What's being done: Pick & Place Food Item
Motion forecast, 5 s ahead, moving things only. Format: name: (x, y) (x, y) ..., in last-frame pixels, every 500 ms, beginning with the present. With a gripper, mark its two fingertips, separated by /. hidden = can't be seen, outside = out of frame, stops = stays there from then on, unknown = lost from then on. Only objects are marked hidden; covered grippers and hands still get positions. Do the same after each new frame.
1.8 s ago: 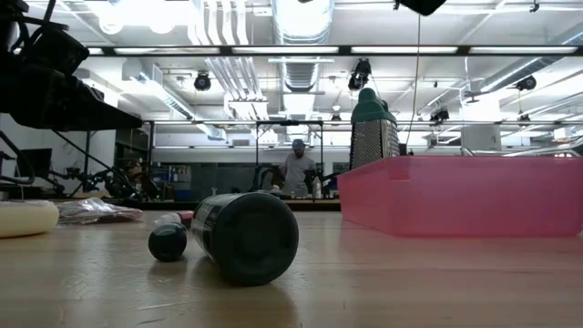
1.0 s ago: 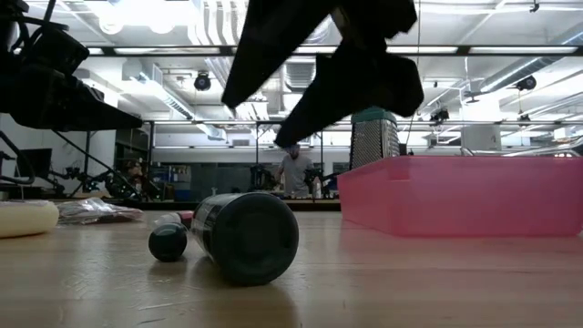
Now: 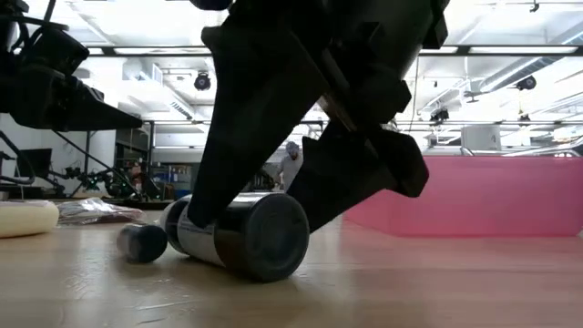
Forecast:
large dark bottle with white label: (237, 234) (238, 234) (237, 232) (239, 173) (319, 97) (445, 26) (555, 20) hidden hidden hidden hidden
robot's right gripper: (199, 227)/(262, 253) (208, 232)/(260, 252) (216, 234)/(255, 250) (219, 165)/(253, 186) (306, 81)/(330, 104) outside/(491, 12) outside outside outside stops

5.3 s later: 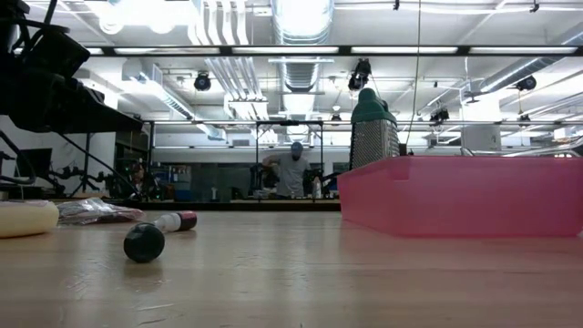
robot's right gripper: outside outside outside outside outside (462, 6)/(459, 7) (350, 58)/(346, 42) (272, 94)/(266, 76) (242, 118)/(236, 102) (248, 127)/(236, 116) (206, 173)/(196, 160)

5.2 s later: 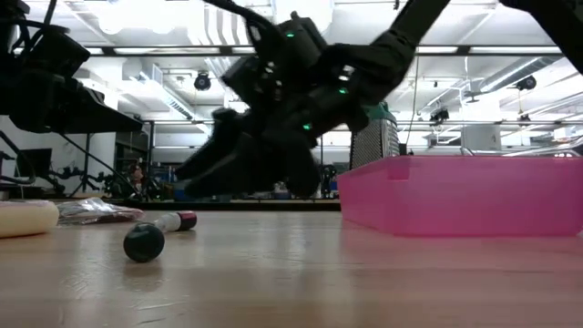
small red bottle with white cap: (176, 221) (174, 221) (172, 221) (170, 222) (170, 222) (193, 189) (253, 142) (392, 100) (506, 74) hidden hidden
robot's right gripper: (185, 191)/(176, 175) (180, 226)/(168, 212) (181, 232)/(172, 221) (179, 230)/(175, 225) (179, 228)/(175, 224) (188, 177)/(185, 176) (251, 142)/(250, 145) (395, 102)/(394, 109) outside outside outside

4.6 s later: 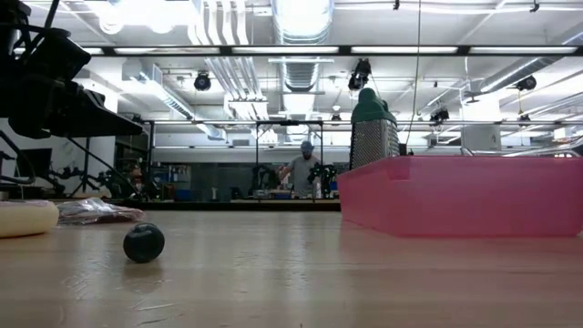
robot's right gripper: outside outside outside outside outside outside outside outside/(379, 14) outside/(314, 11) (244, 40)/(263, 66) (142, 160)/(183, 173)

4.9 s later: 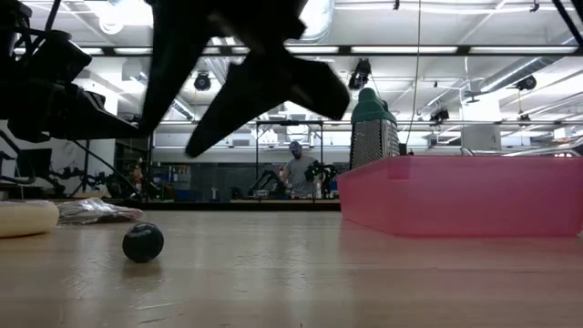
small dark green bottle: (143, 242) (141, 242) (149, 241) (155, 241) (160, 241) (224, 156) hidden hidden hidden hidden hidden
robot's right gripper: (149, 136)/(187, 153) (132, 198)/(175, 206) (130, 240)/(176, 243) (139, 245)/(174, 247) (145, 246)/(172, 247) (190, 171)/(214, 175) (419, 14)/(433, 25) outside stops

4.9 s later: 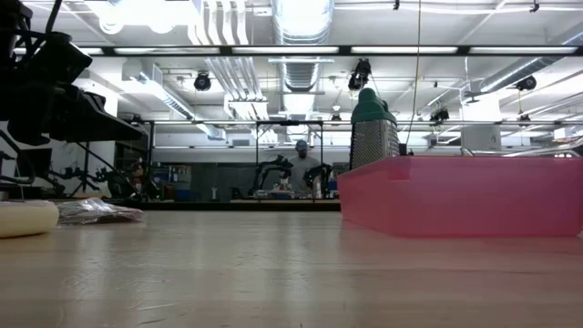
robot's right gripper: outside outside outside outside outside outside outside (198, 16)/(202, 25) (226, 56)/(225, 61) (271, 84)/(270, 86) (307, 75)/(306, 77)

